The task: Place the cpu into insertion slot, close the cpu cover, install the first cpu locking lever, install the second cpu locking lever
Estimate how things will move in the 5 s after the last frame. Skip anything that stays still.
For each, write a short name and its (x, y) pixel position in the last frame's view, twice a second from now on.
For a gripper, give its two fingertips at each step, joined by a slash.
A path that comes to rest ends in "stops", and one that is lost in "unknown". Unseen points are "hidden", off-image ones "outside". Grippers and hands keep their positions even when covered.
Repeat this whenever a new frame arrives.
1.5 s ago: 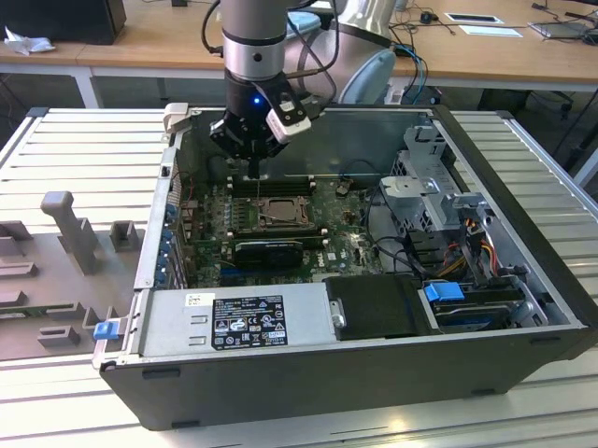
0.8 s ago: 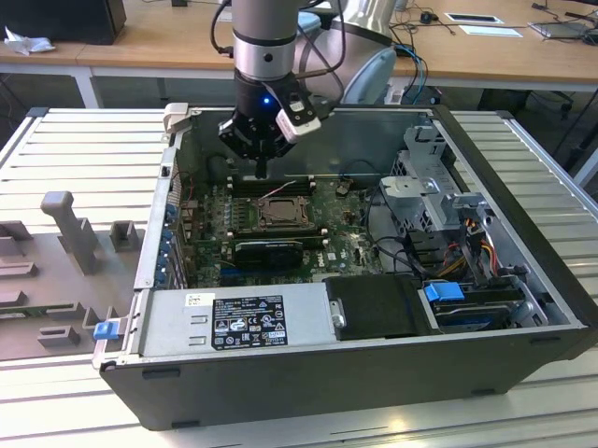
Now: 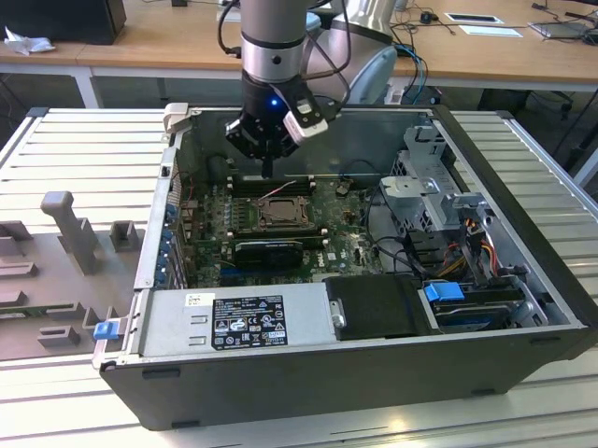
gripper: (268, 176)/(268, 176) (273, 178)/(272, 178) (273, 181)/(273, 181) (273, 184)/(273, 184) (276, 186)/(276, 186) (280, 185)/(280, 185) (283, 185)/(283, 185) (286, 188)/(285, 188) stops

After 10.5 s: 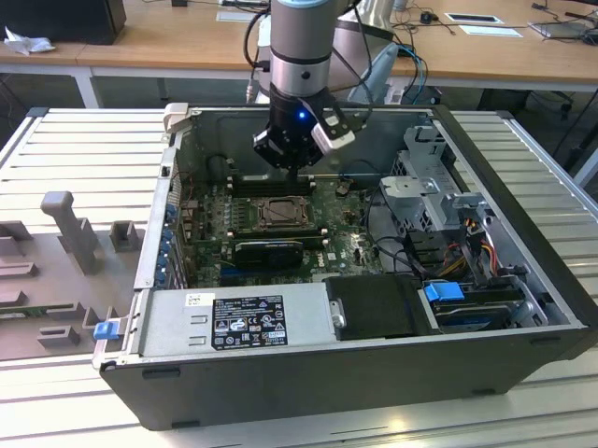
metal cpu locking lever: (283, 215) (283, 215) (283, 215) (283, 215) (283, 215) (283, 216) (282, 219) (281, 223) stops
gripper: (292, 186)/(291, 186) (293, 182)/(293, 182) (292, 195)/(292, 195) (294, 211)/(294, 211) (291, 215)/(290, 215) (274, 217)/(274, 217) (273, 222)/(272, 222) (266, 227)/(266, 227) (264, 227)/(264, 227) stops

